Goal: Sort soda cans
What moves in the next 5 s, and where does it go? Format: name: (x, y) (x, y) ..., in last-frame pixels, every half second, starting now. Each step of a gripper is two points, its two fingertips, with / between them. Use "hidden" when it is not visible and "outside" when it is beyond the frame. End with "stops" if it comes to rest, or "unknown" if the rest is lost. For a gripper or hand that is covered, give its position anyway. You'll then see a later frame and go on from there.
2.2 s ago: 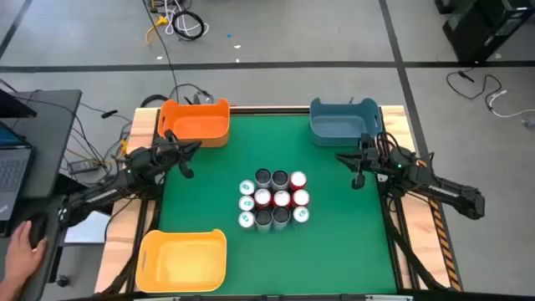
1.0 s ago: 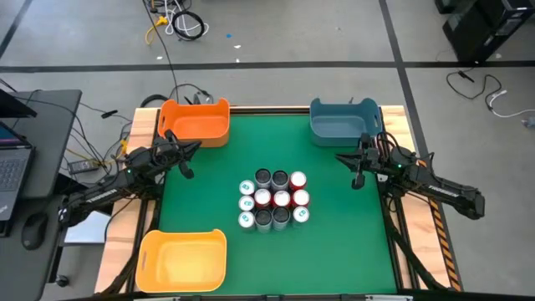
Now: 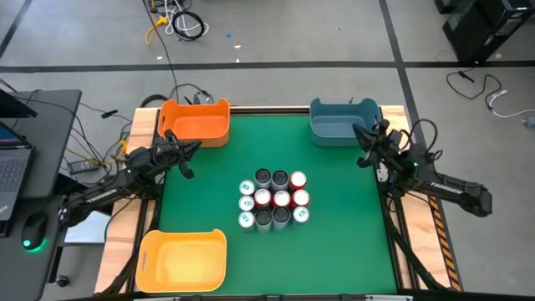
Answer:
blue plastic bin: (345, 123) (345, 123) (345, 123) (345, 123) (345, 123) (340, 121) (333, 118) (337, 125) (340, 133) stops
robot's right gripper: (353, 124)/(353, 124) (331, 112)/(332, 111) (313, 109)/(317, 106) (305, 121)/(315, 116) (304, 126)/(314, 121) (309, 134)/(309, 133) (333, 153)/(333, 151) (350, 163)/(350, 162) (350, 164)/(352, 158) (314, 163)/(318, 156) (317, 160)/(319, 157)

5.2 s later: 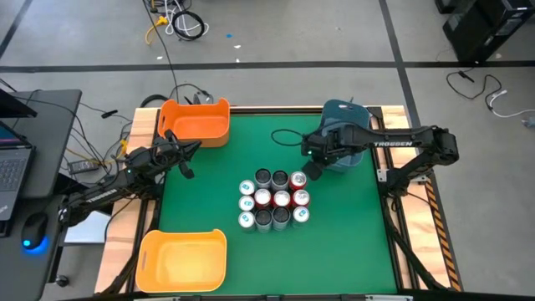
robot's right gripper: (318, 160)/(319, 159) (338, 161)/(338, 161) (353, 153)/(353, 153) (334, 155)/(334, 155) (331, 157)/(331, 157) (335, 154)/(335, 154) (294, 164)/(296, 159) (277, 182)/(282, 163) (276, 187)/(281, 166) (277, 186)/(281, 171) (277, 174)/(282, 161)

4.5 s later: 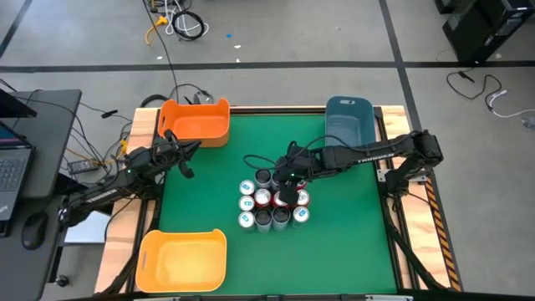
silver can with black top: (280, 182) (279, 174) hidden hidden (356, 113) (358, 116) stops
robot's right gripper: (277, 186)/(281, 171) (277, 174)/(282, 161) (311, 119)/(322, 108) (351, 100)/(365, 95) (354, 108)/(367, 107) (358, 112)/(371, 114) (357, 113)/(371, 115) (355, 114)/(373, 116) (339, 119)/(357, 117) (288, 155)/(298, 142) (263, 183)/(269, 165)

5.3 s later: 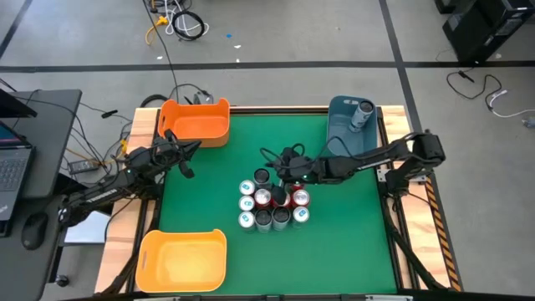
silver can with black top: (262, 181) (262, 181) (261, 177) (285, 158) (325, 130) (341, 119) stops
robot's right gripper: (258, 184)/(264, 165) (256, 182)/(262, 165) (257, 180)/(261, 168) (269, 145)/(277, 133) (325, 105)/(339, 99) (335, 104)/(348, 104) (336, 107)/(349, 107) (334, 105)/(348, 107) (334, 103)/(352, 103) (314, 115)/(329, 107) (288, 182)/(292, 163)

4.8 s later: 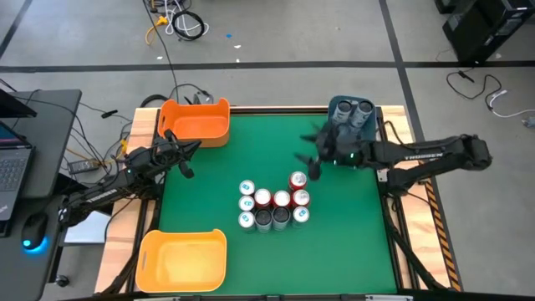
silver can with black top: (281, 218) (281, 218) (281, 218) (281, 219) (284, 211) (309, 149) (344, 118) (350, 124) (355, 129) stops
robot's right gripper: (293, 154)/(300, 138) (282, 211)/(284, 190) (280, 229)/(280, 207) (279, 227)/(278, 211) (279, 227)/(279, 211) (303, 146)/(313, 132) (353, 119)/(367, 112) (362, 126)/(376, 122) (357, 127)/(370, 124) (356, 126)/(369, 125) (354, 129)/(374, 125)

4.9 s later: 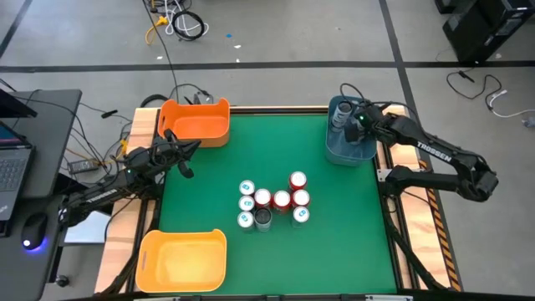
silver can with black top: (263, 221) (263, 221) (263, 221) (263, 221) (263, 221) (263, 221) (262, 221) (260, 216) (313, 150) (338, 148) (334, 146)
robot's right gripper: (354, 129)/(375, 125) (350, 129)/(367, 125) (341, 136)/(353, 129) (289, 187)/(290, 178) (266, 220)/(265, 205) (261, 228)/(261, 204) (259, 225)/(259, 208) (257, 219)/(257, 203) (307, 150)/(317, 137) (341, 126)/(355, 120) (336, 125)/(350, 122)

